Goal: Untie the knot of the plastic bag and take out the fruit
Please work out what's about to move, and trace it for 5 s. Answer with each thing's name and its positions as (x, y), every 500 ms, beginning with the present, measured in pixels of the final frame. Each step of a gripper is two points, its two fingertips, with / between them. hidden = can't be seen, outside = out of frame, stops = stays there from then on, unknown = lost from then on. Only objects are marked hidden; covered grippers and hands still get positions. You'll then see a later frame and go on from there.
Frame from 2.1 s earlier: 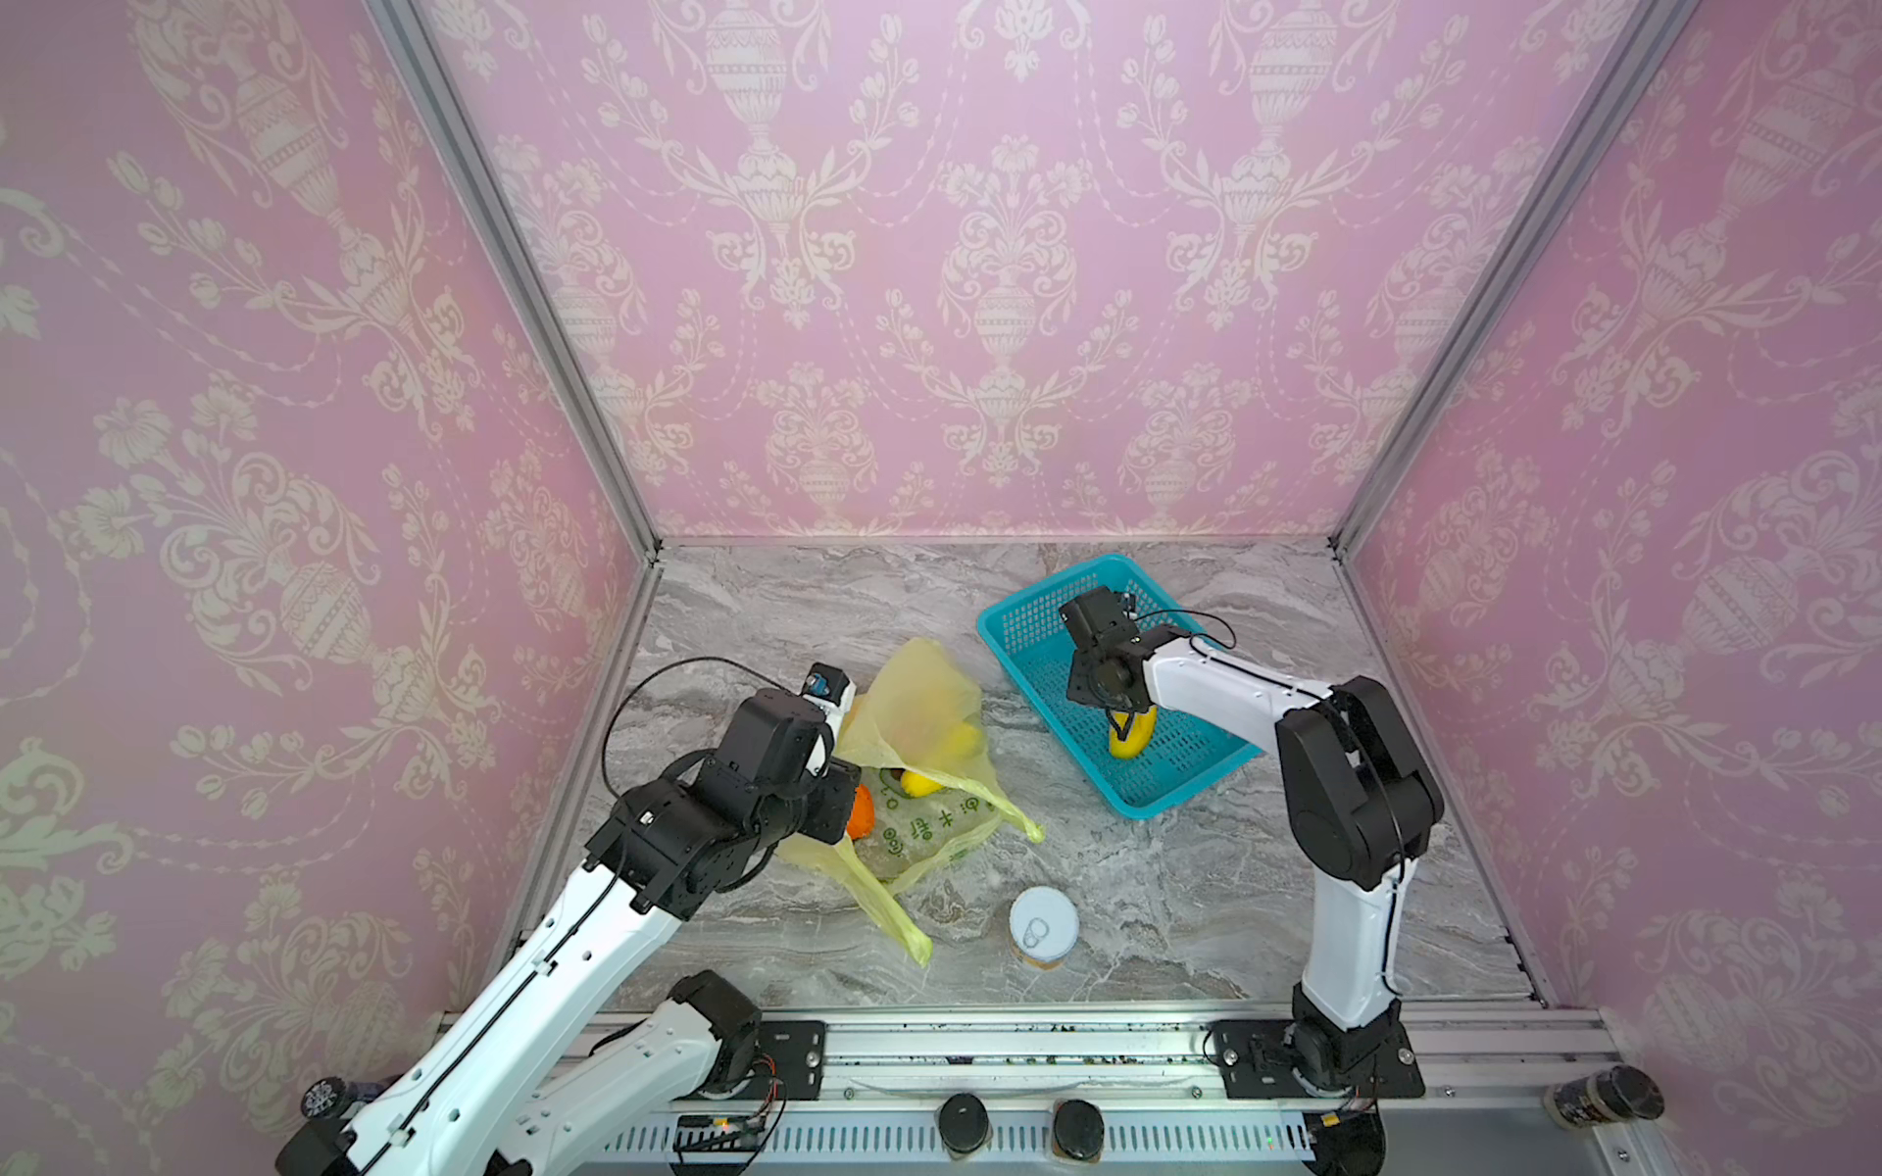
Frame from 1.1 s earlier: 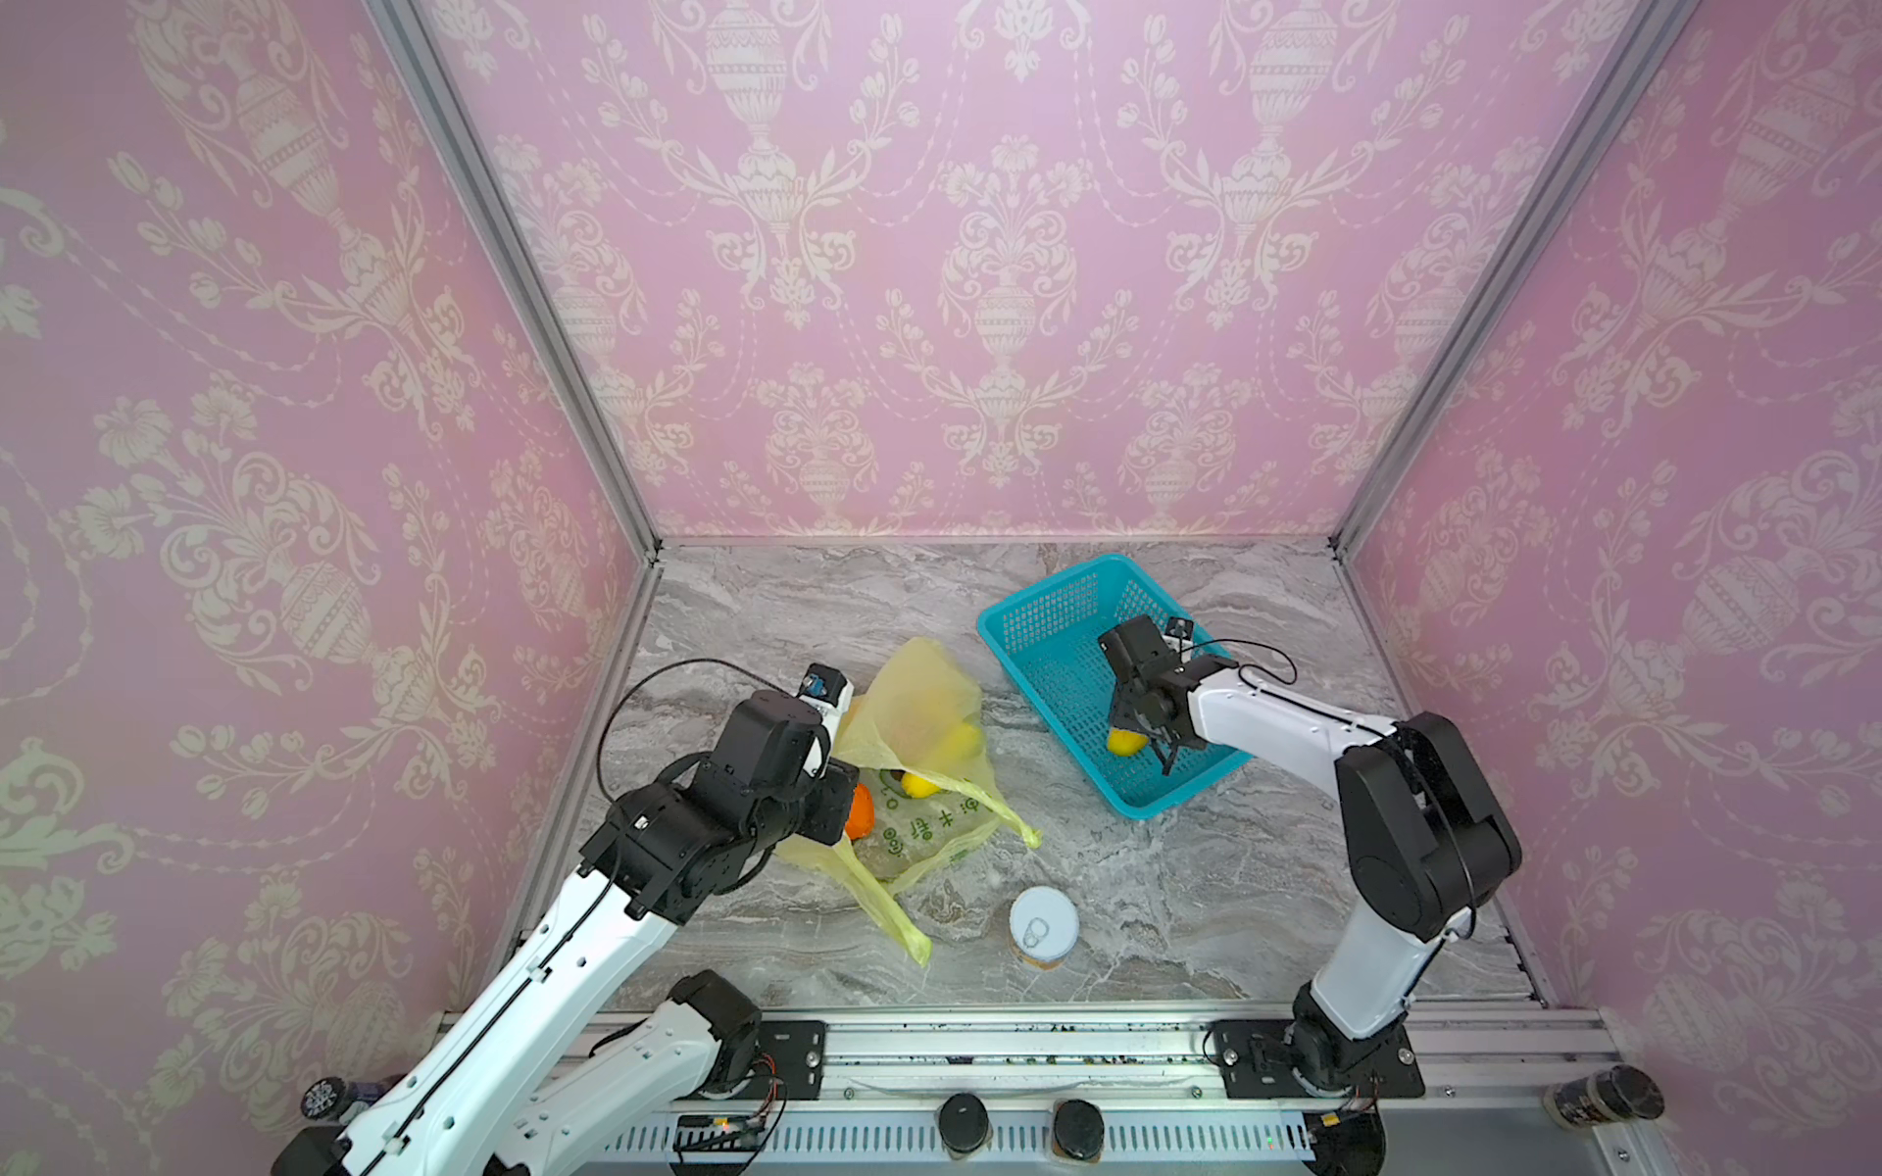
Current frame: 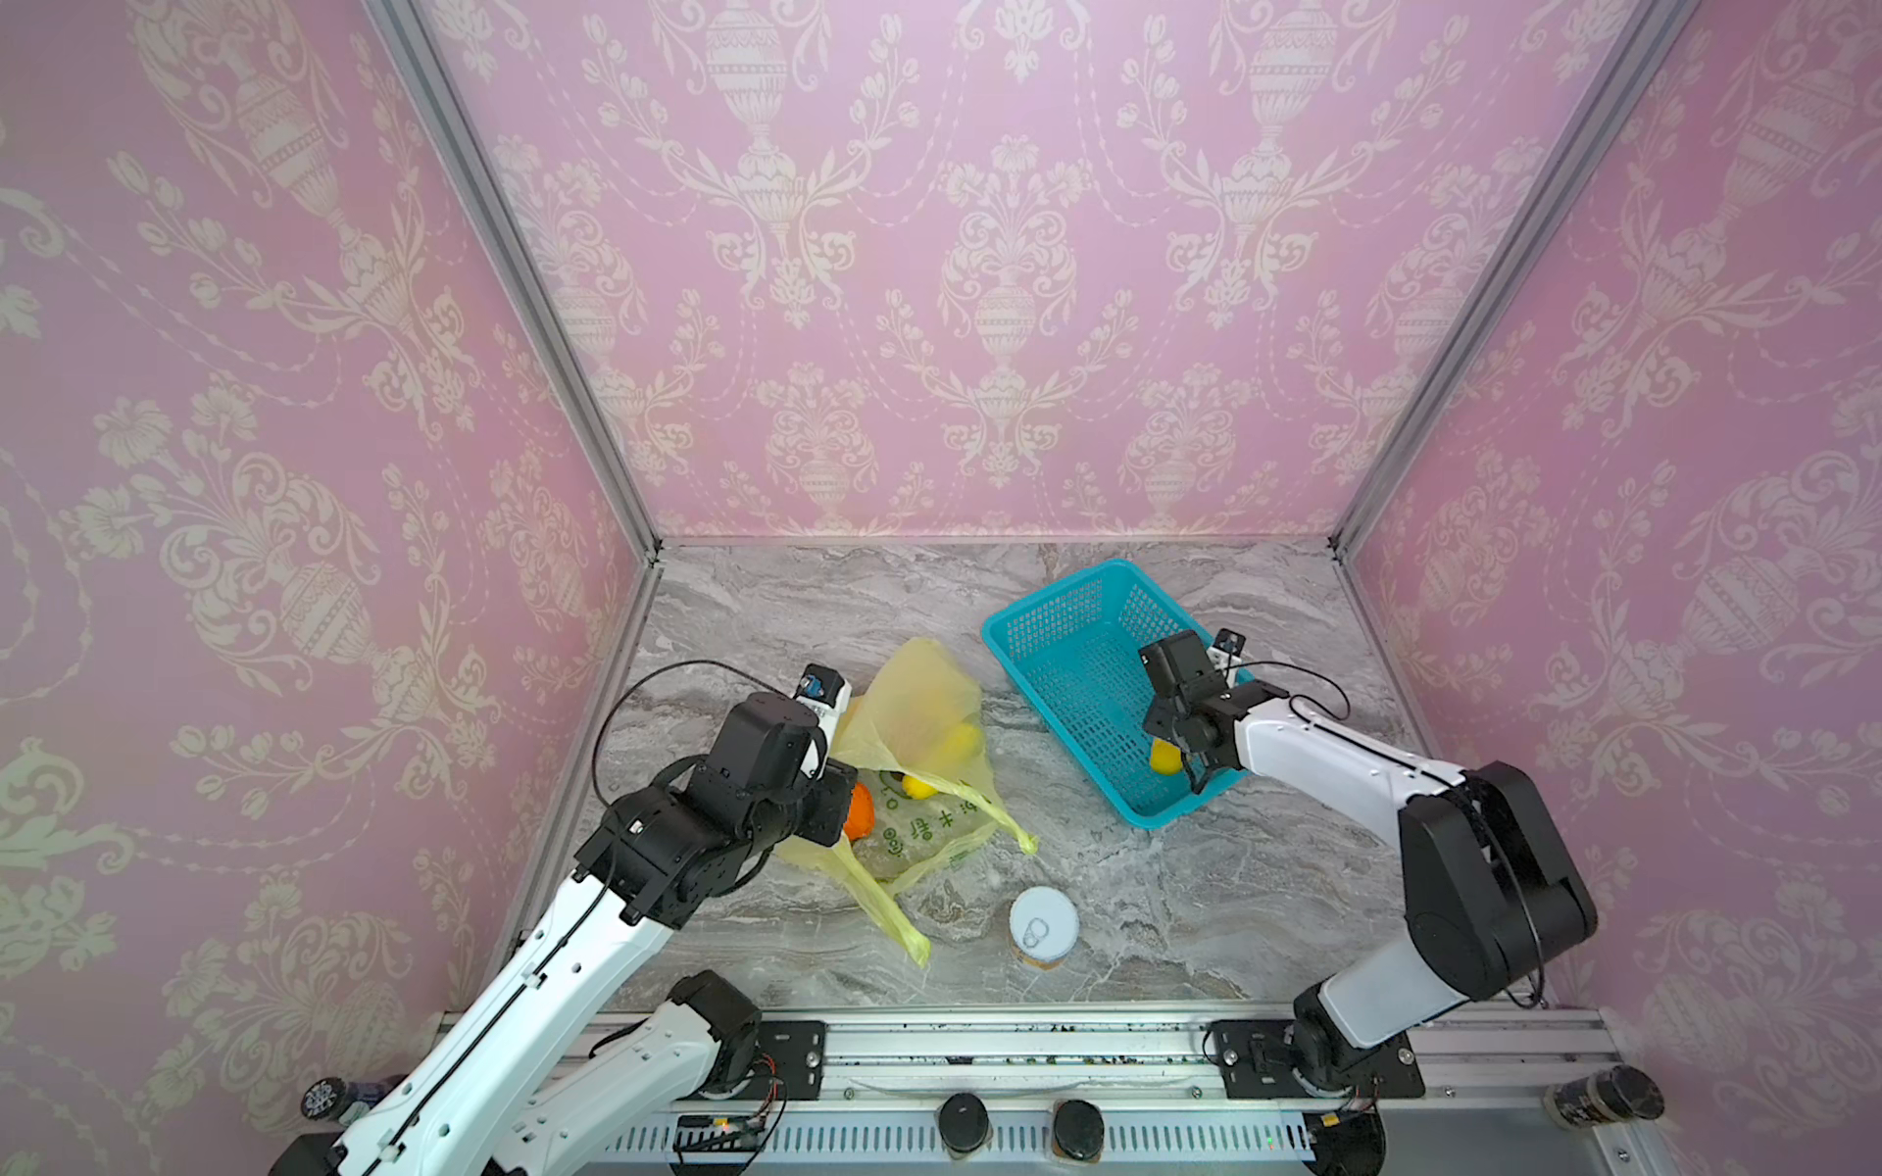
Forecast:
orange fruit: (850, 811) (850, 811) (850, 811) (850, 811) (850, 811) (850, 816) (850, 817) hidden (870, 817) (904, 812) (937, 807)
robot's right gripper: (1167, 710)/(1213, 729) (1125, 725)/(1154, 724) (970, 881)/(985, 857) (917, 844)/(932, 831) (862, 854)/(900, 826) (836, 843)/(886, 810) (830, 839)/(887, 804) (823, 822)/(863, 799) (849, 827)/(877, 810) (868, 846)/(896, 823) (911, 832)/(940, 807)

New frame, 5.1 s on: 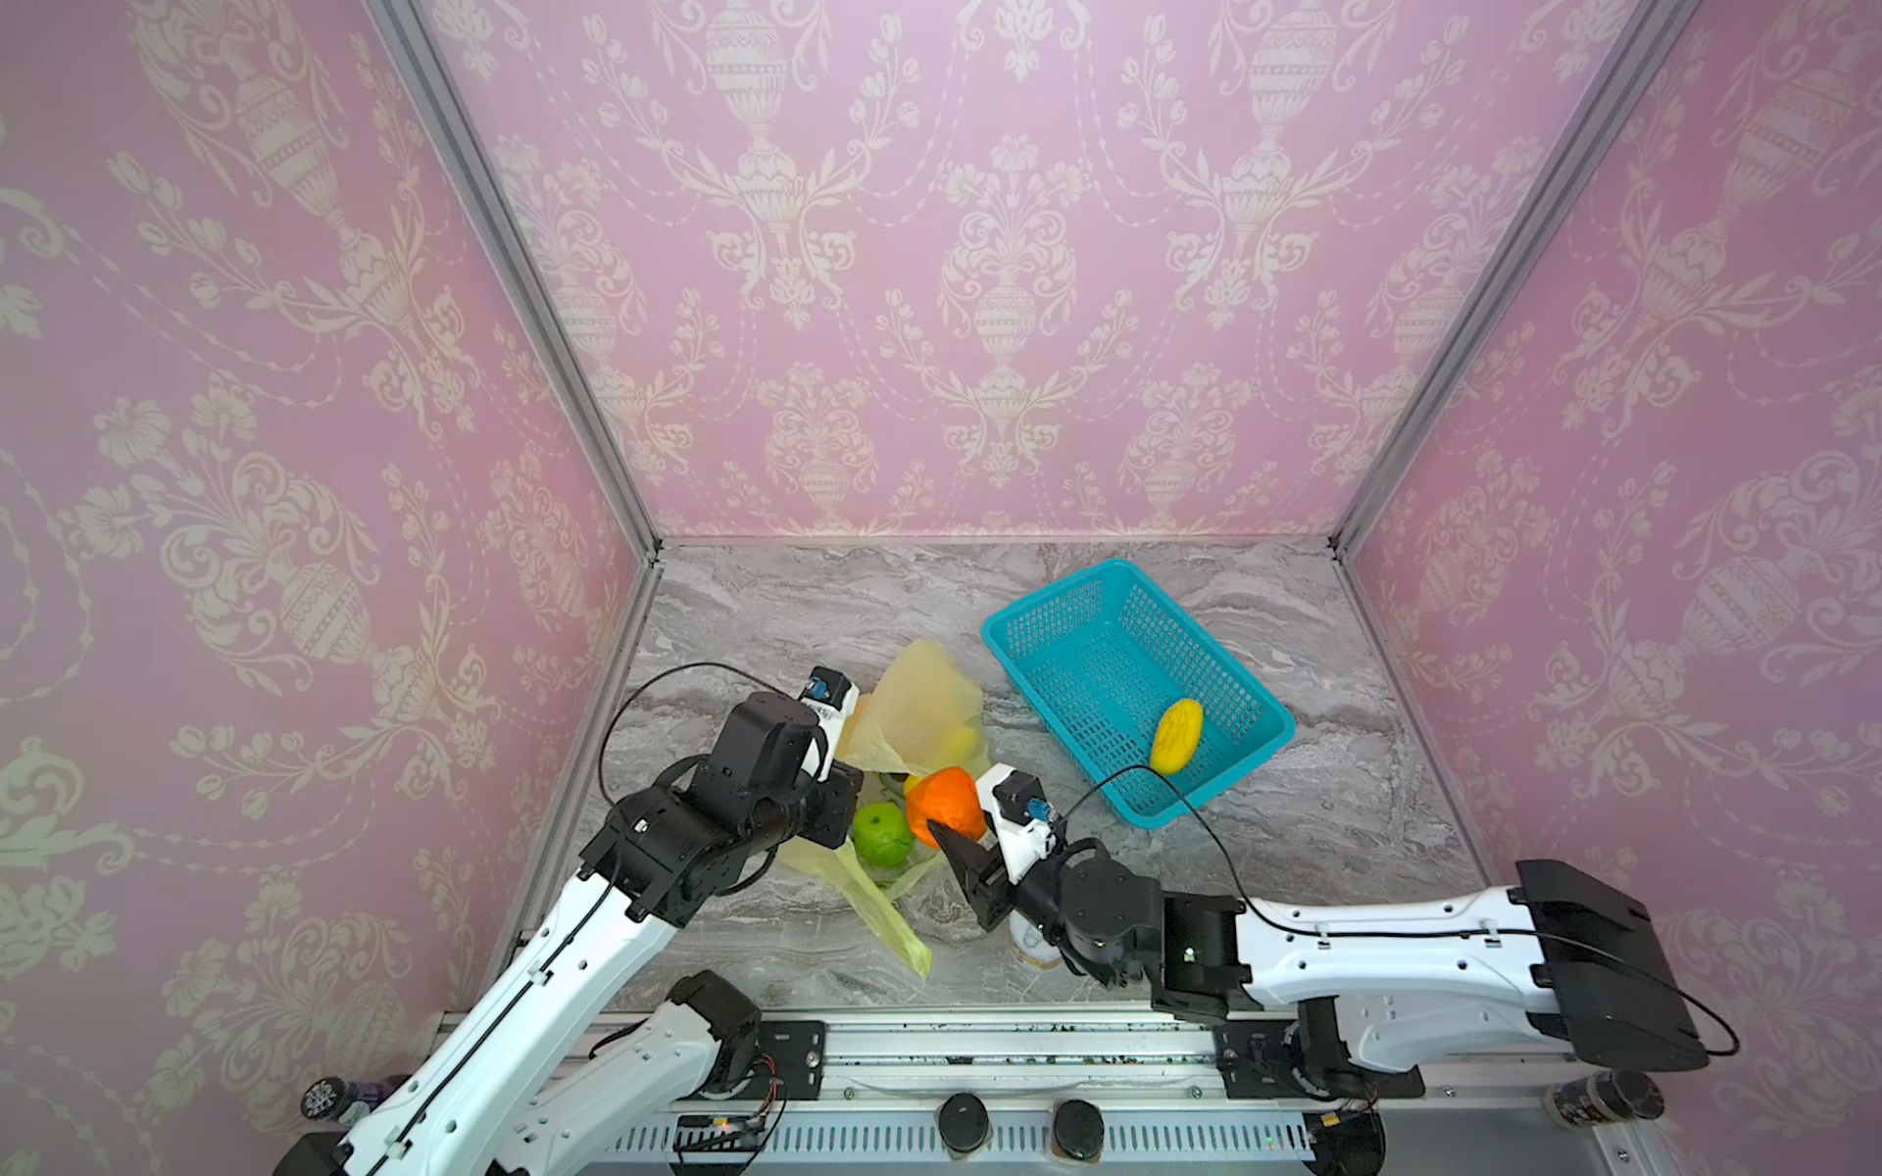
orange fruit: (944, 806) (1133, 712) hidden hidden hidden hidden (1150, 773) hidden (1156, 773) stops
robot's right gripper: (931, 822)/(961, 797) (1130, 701)/(1163, 697) (1138, 730)/(1171, 732) (1137, 739)/(1169, 742) (1119, 744)/(1150, 747) (1126, 738)/(1158, 743) (1121, 750)/(1172, 757) (1126, 736)/(1185, 741) (1010, 827)/(1040, 796) (906, 872)/(923, 848) (893, 846)/(924, 814)

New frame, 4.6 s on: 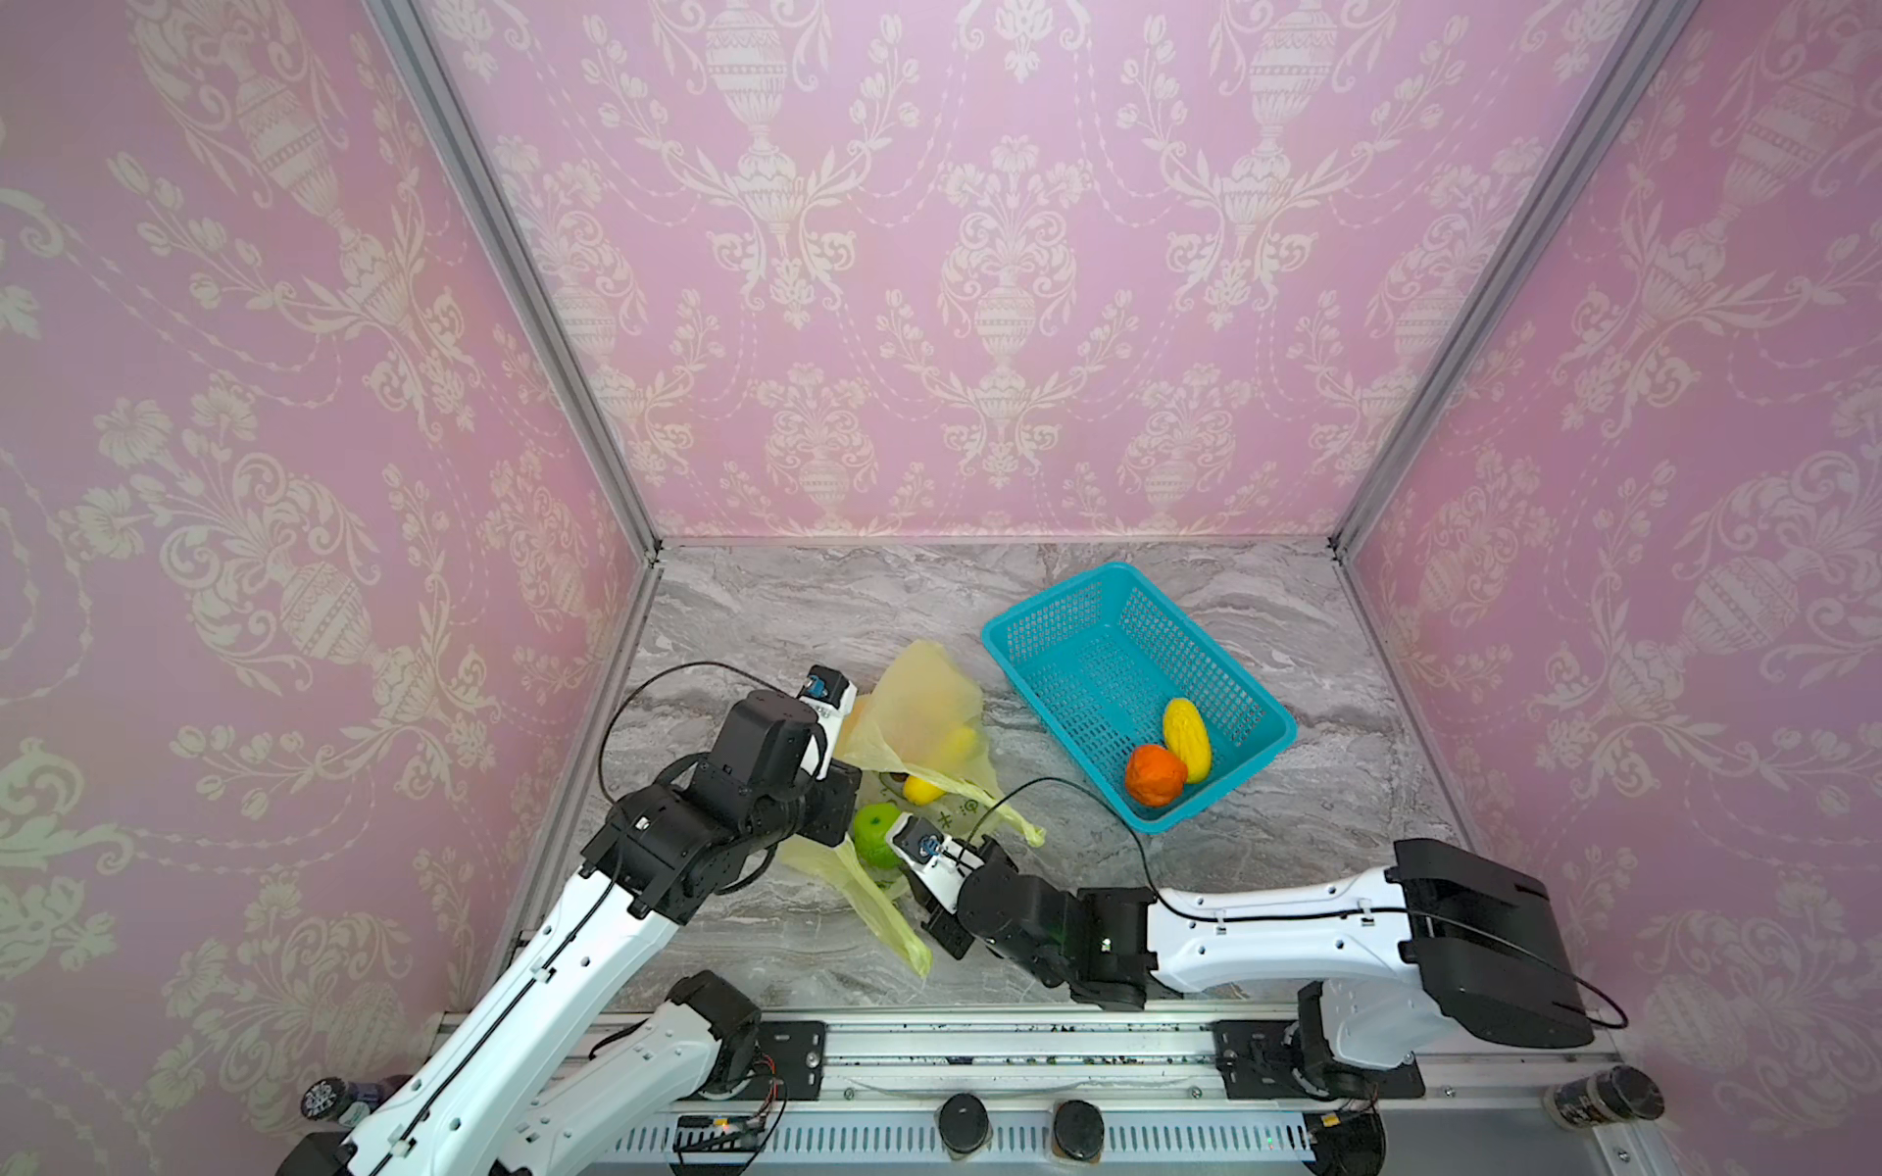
green apple: (882, 835) (874, 830) (871, 827) (897, 825) (983, 795) (1131, 739) (1172, 725) (1156, 732) hidden hidden hidden
robot's right gripper: (901, 867)/(917, 846) (883, 847)/(923, 808) (862, 836)/(892, 808) (874, 834)/(896, 811) (966, 806)/(993, 781) (1139, 720)/(1171, 717) (1163, 727)/(1192, 733) (1142, 726)/(1170, 730) (1086, 745)/(1113, 746) (1091, 755)/(1118, 758) (1085, 746)/(1140, 753)

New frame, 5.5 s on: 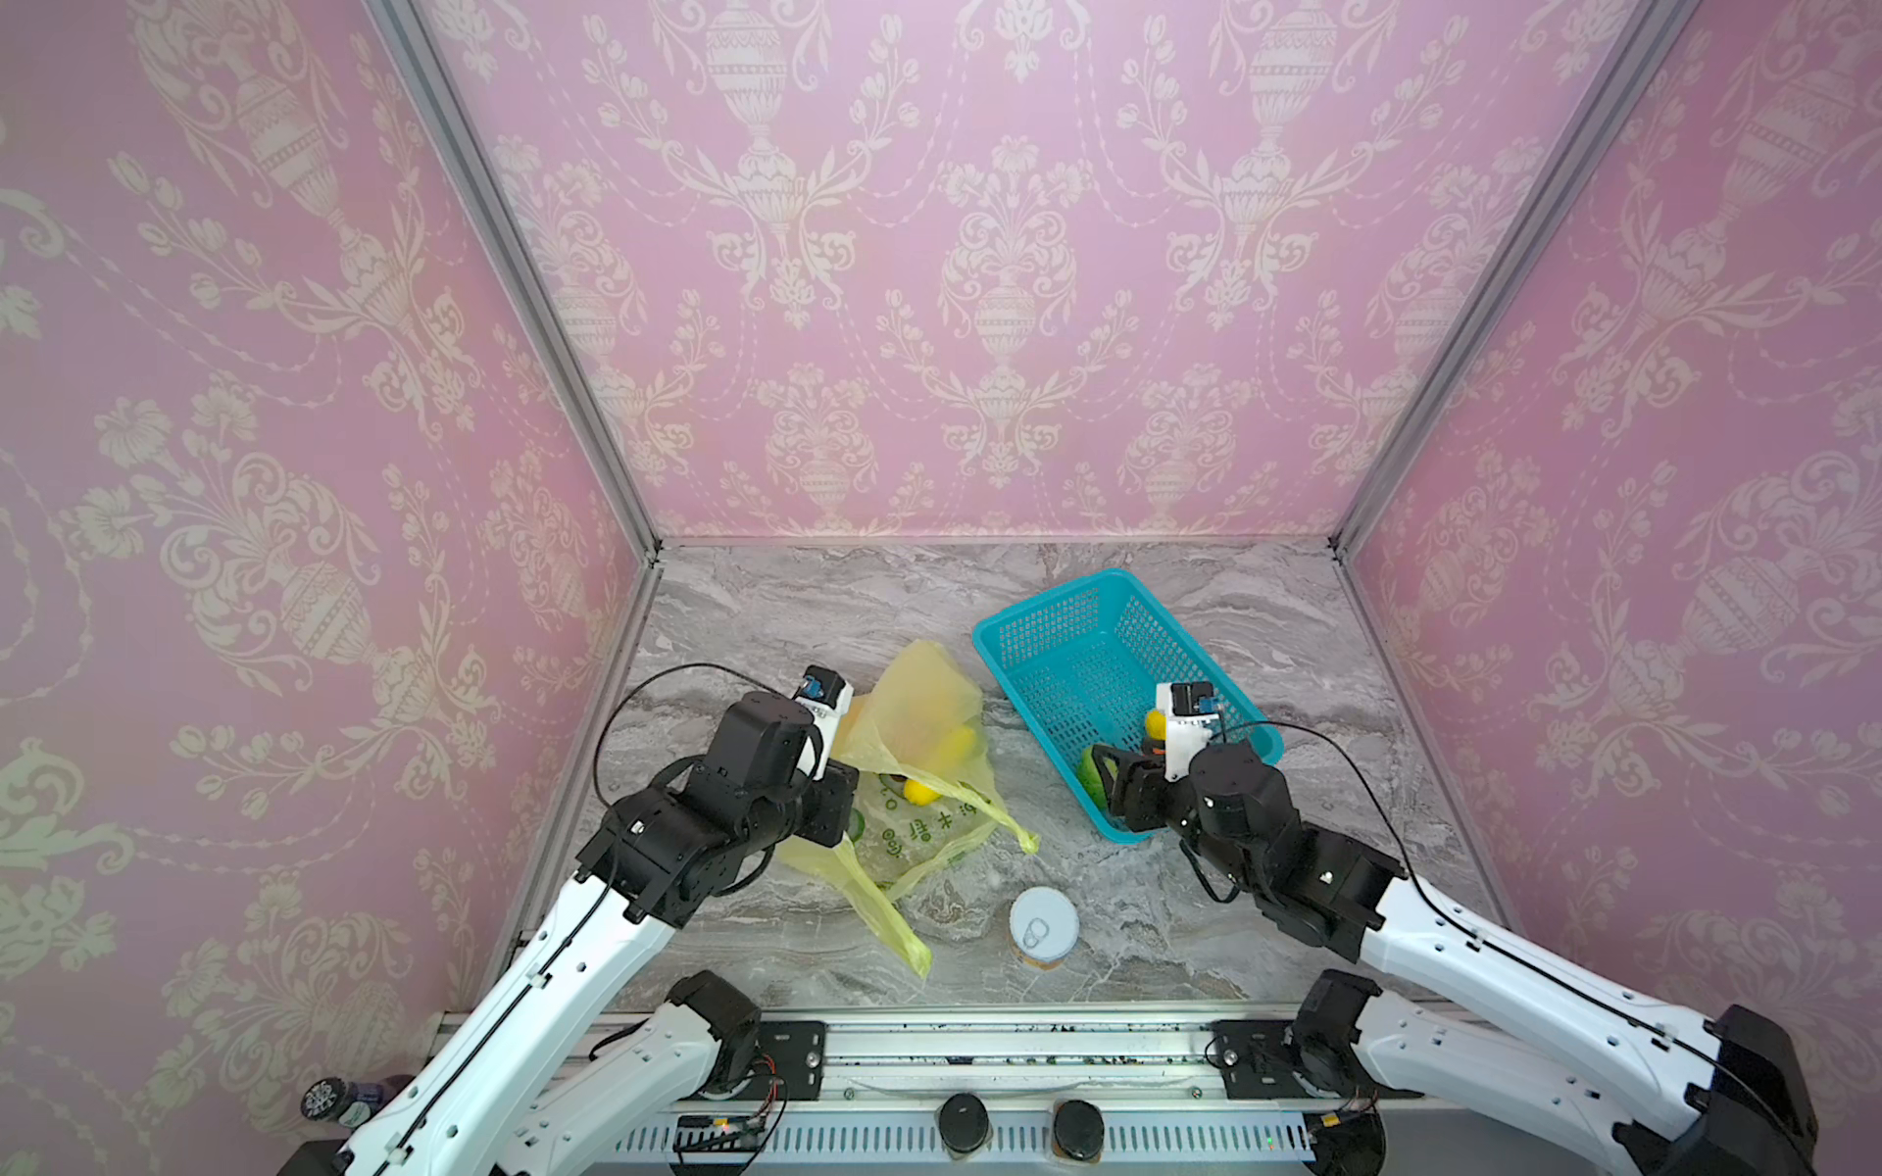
robot's right gripper: (1093, 750)/(1139, 744) (993, 845)/(1022, 811) (899, 849)/(916, 829) (916, 803)/(930, 792) (884, 852)/(921, 815) (931, 775)/(943, 767) (992, 702)/(994, 701) (1024, 739)/(1092, 719) (973, 814)/(1026, 771) (886, 843)/(902, 826) (902, 820)/(913, 813)

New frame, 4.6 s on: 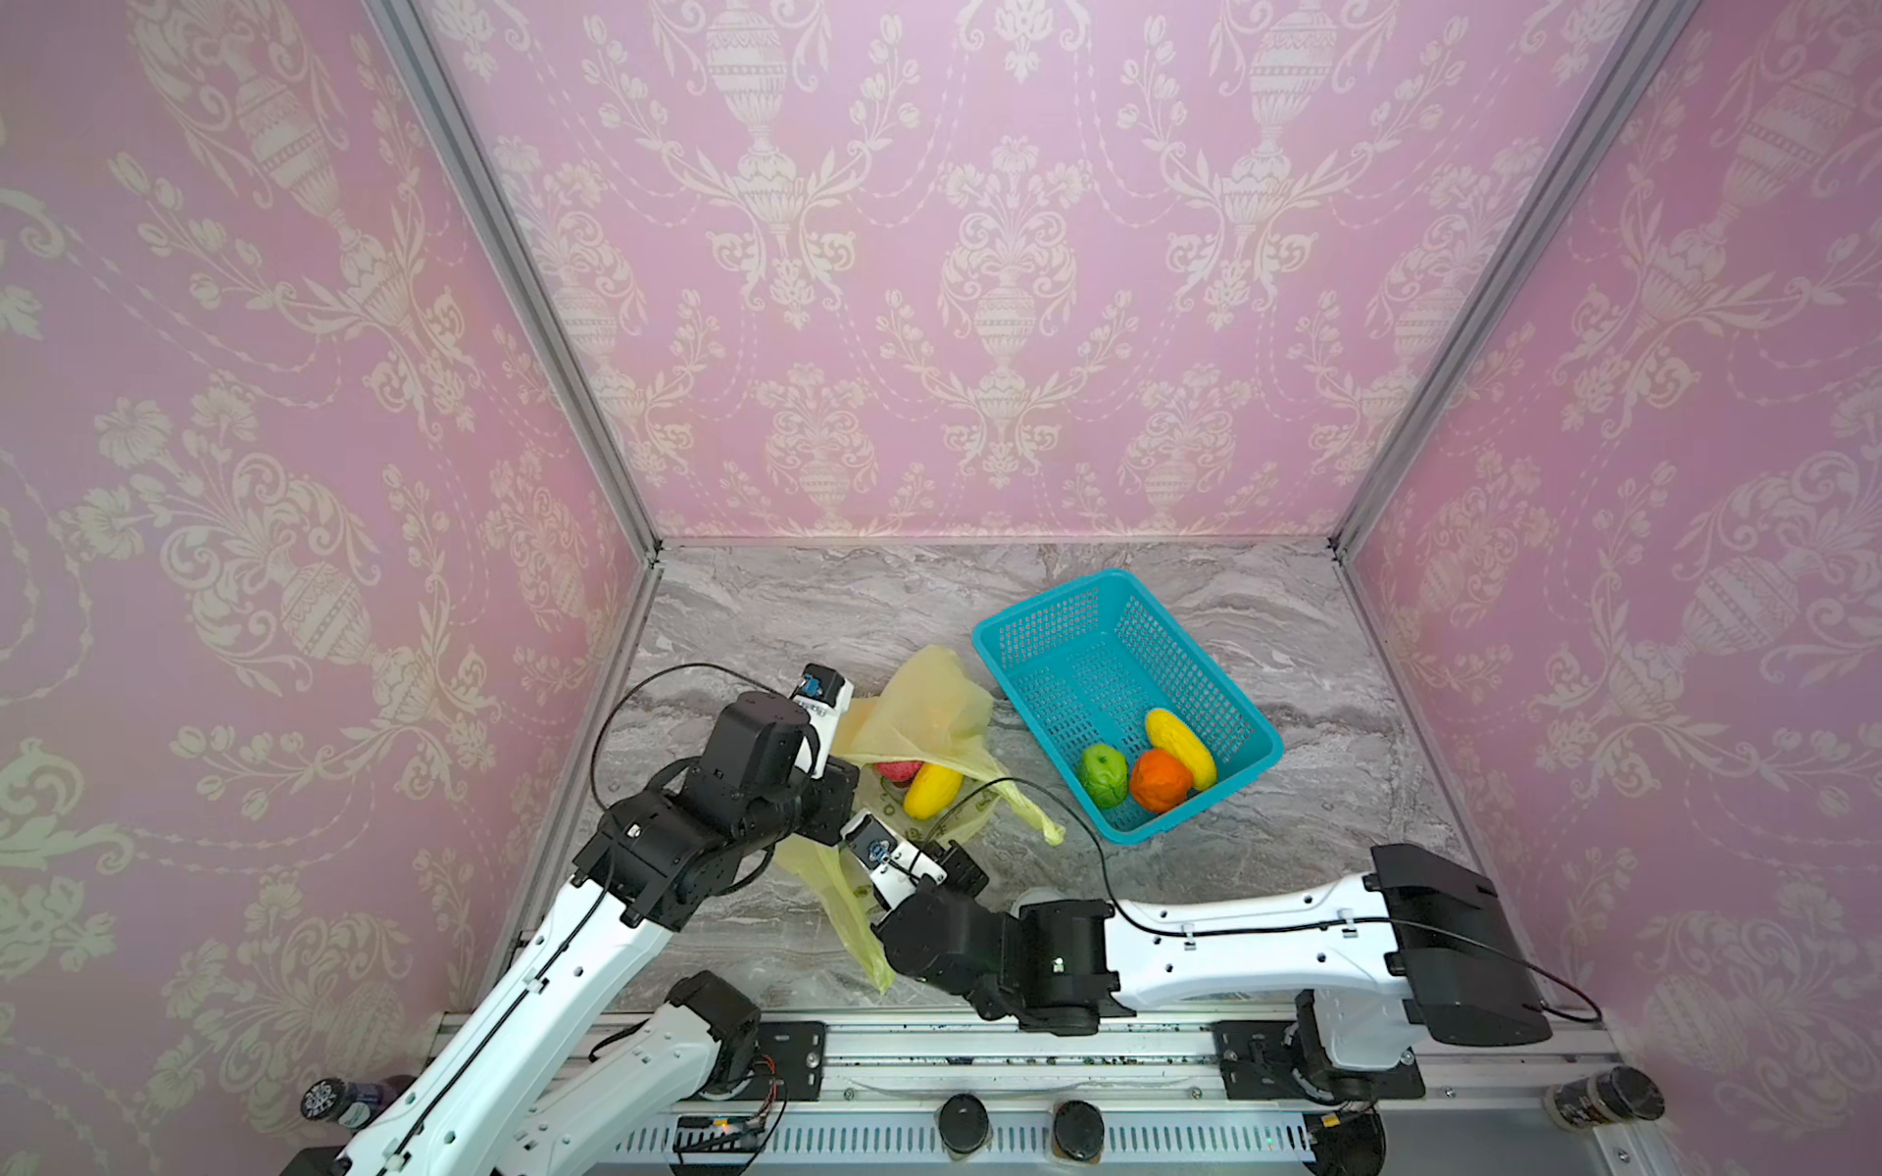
long yellow mango: (938, 782) (938, 782) (935, 782) (937, 774) (945, 761) (947, 758) (941, 748) (926, 738) (960, 738) (1059, 714) (1145, 688)
yellow plastic bag: (903, 791) (900, 791) (892, 781) (884, 770) (883, 764) (885, 760) stops
robot's left gripper: (846, 769)/(848, 770) (841, 768)/(844, 769) (839, 767)/(842, 768) (836, 690)/(838, 691) (824, 719)/(826, 720) (826, 722)/(829, 722) (832, 724)/(835, 725) stops
robot's right gripper: (874, 852)/(888, 838) (911, 814)/(923, 808) (886, 797)/(926, 785) (858, 831)/(904, 812) (889, 789)/(947, 776) (893, 776)/(962, 760) (917, 764)/(947, 758) (930, 764)/(943, 760) (940, 786)/(953, 780) (1057, 736)/(1071, 730) (1141, 721)/(1155, 721)

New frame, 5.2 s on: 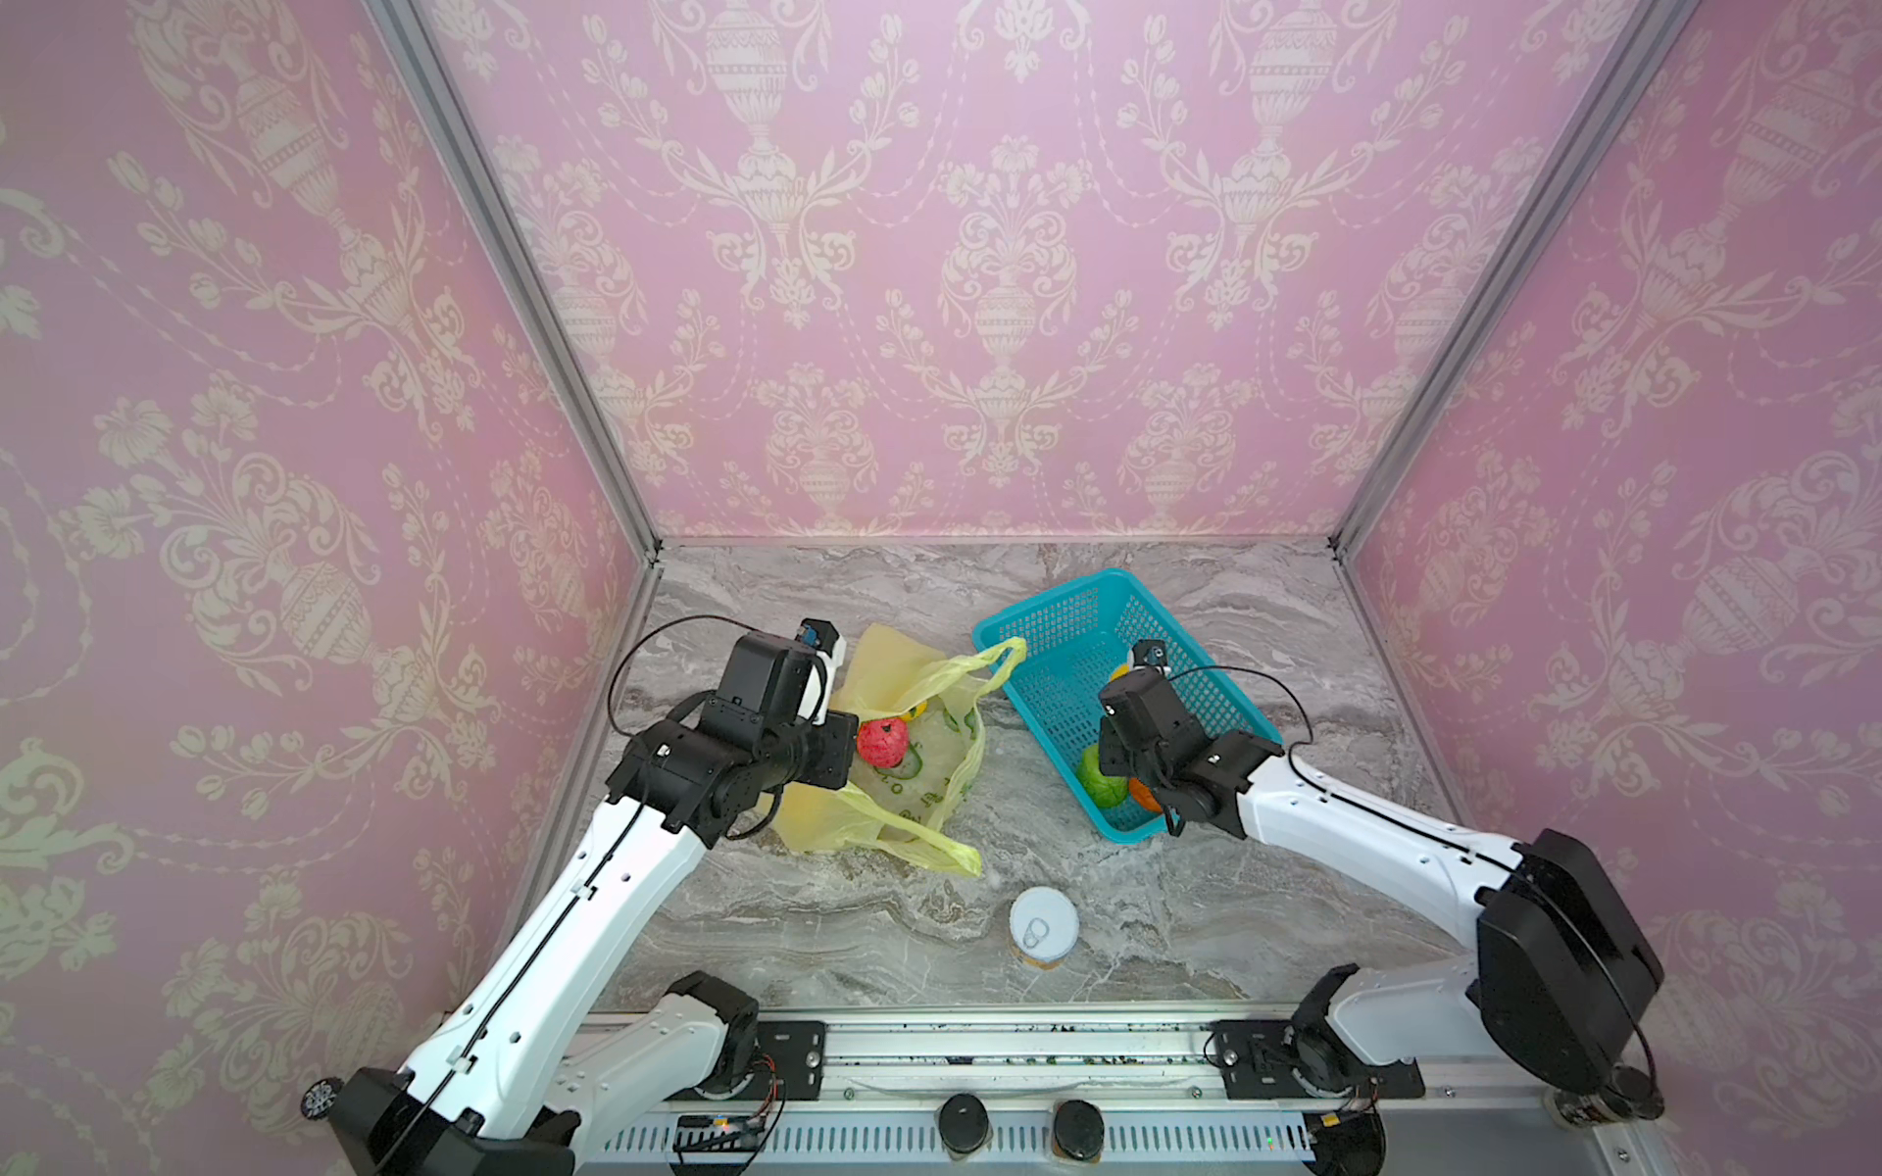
long yellow mango: (1126, 697) hidden (1070, 714) stops
red fruit: (885, 741) (885, 741) (885, 741) (885, 741) (885, 741) (883, 747) (889, 745) hidden hidden hidden (1050, 735)
robot's right gripper: (1119, 725)/(1132, 725) (1100, 737)/(1115, 737) (1104, 721)/(1153, 725) (1001, 789)/(1029, 767) (930, 763)/(951, 749) (858, 841)/(885, 820) (826, 801)/(888, 770) (840, 767)/(906, 744) (869, 770)/(898, 757) (888, 813)/(921, 791) (1029, 750)/(1067, 734)

